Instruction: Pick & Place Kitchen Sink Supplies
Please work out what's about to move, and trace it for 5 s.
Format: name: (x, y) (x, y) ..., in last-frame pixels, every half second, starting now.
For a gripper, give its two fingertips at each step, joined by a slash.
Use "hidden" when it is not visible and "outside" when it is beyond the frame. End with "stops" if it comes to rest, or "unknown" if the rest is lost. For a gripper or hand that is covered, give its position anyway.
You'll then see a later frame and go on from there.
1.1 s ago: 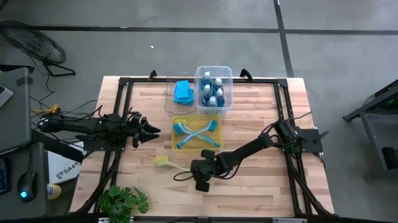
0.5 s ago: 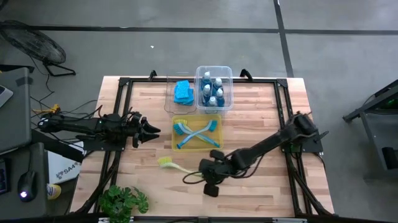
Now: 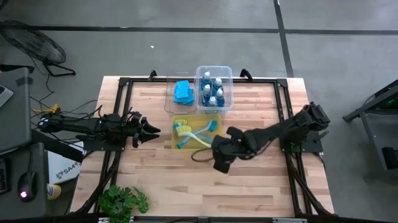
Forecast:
yellow dish brush: (198, 138) (200, 133) (198, 129) (197, 127) (198, 130) stops
robot's right gripper: (218, 152)/(219, 149) (217, 138)/(218, 135) (219, 134)/(219, 131) (216, 132)/(217, 130) (216, 137)/(217, 135) (211, 141)/(214, 136) (211, 142)/(214, 136) (211, 144)/(215, 137) (212, 155)/(214, 146) (212, 155)/(213, 146) (235, 147)/(236, 139)

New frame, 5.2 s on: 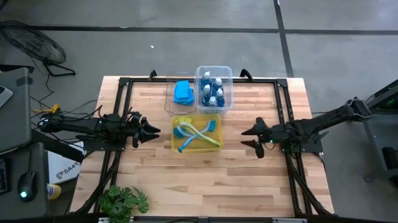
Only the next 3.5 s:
robot's right gripper: (240, 143)/(240, 135) (243, 140)/(243, 133) (243, 131)/(244, 125) (249, 132)/(248, 127) stops

